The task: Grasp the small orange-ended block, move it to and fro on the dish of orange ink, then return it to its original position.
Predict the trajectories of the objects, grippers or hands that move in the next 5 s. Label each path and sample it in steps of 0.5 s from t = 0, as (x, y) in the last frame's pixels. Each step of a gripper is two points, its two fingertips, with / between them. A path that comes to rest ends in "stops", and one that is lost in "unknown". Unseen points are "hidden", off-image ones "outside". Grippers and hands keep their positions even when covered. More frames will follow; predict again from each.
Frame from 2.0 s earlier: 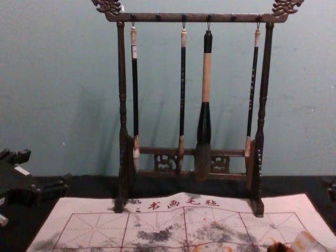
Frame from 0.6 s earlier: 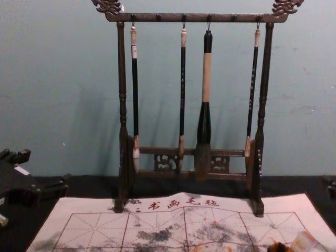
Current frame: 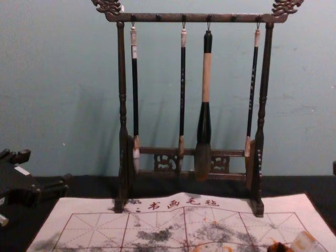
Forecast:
robot's right gripper: outside outside (316, 215)/outside (307, 247)/outside outside/(330, 236) outside/(324, 236) outside/(323, 236) outside/(323, 236) (299, 248)/(317, 238) (309, 245)/(313, 242) (311, 245)/(313, 243)

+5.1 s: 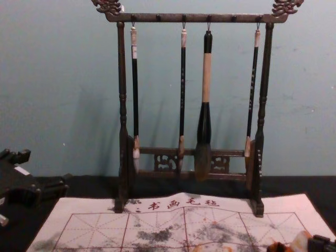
small orange and white block: (295, 250) (293, 245) (294, 225) (285, 207) (263, 207) (237, 223) (220, 225) (215, 226) (211, 231) (203, 241) (194, 251)
robot's right gripper: (311, 245)/(313, 243) (310, 237)/(312, 236) (316, 218)/(318, 216) (311, 190)/(313, 189) (283, 197)/(285, 195) (257, 210)/(258, 208) (241, 211)/(243, 208) (236, 212)/(238, 209) (237, 211)/(239, 209) (223, 228)/(225, 225) (212, 244)/(214, 240)

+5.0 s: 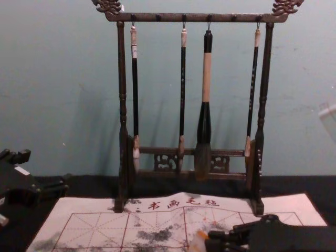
small orange and white block: (194, 251) (189, 250) (197, 245) (214, 245) (215, 250) (205, 251) (203, 247) (212, 247) (212, 250) (205, 250) (199, 247)
robot's right gripper: (212, 244)/(214, 240) (206, 240)/(208, 237) (212, 232)/(214, 229) (232, 232)/(234, 229) (235, 242)/(236, 239) (221, 247)/(222, 244) (219, 238)/(221, 235) (231, 234)/(232, 231) (232, 242)/(233, 239) (217, 247)/(219, 243) (216, 240)/(217, 237)

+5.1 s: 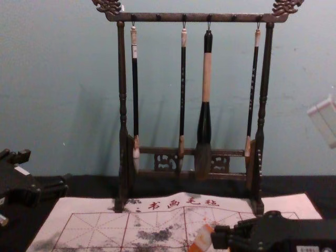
small orange and white block: (197, 247) (206, 240) (214, 249) (206, 251) (204, 247) (211, 240) (222, 232) (237, 224) (273, 218) (293, 221) (298, 230)
robot's right gripper: (218, 237)/(220, 235) (226, 228)/(228, 225) (232, 240)/(234, 237) (222, 246)/(224, 243) (221, 239)/(223, 236) (228, 230)/(230, 227) (237, 224)/(239, 221) (258, 212)/(260, 209) (298, 206)/(300, 204) (317, 210)/(319, 207) (324, 219)/(326, 216)

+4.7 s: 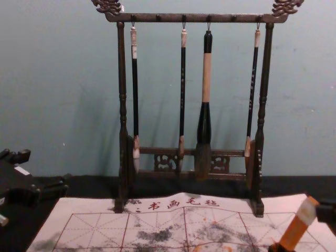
small orange and white block: (298, 224) (299, 234) (296, 244) (295, 248) (293, 249) (291, 249) (291, 249) (293, 250) (294, 250) stops
robot's right gripper: (321, 214)/(323, 211) (322, 224)/(324, 221) (315, 236)/(317, 233) (313, 242)/(315, 240) (312, 242)/(314, 240) (309, 244)/(311, 241) (309, 244)/(311, 241) (306, 245)/(311, 239) (298, 251)/(314, 233) outside/(318, 228) (313, 185)/outside

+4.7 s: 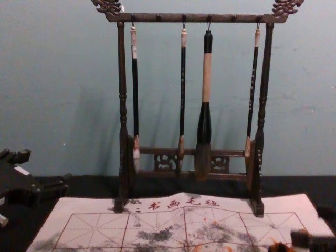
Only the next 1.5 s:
robot's right gripper: (294, 240)/(319, 213) (335, 189)/outside outside outside

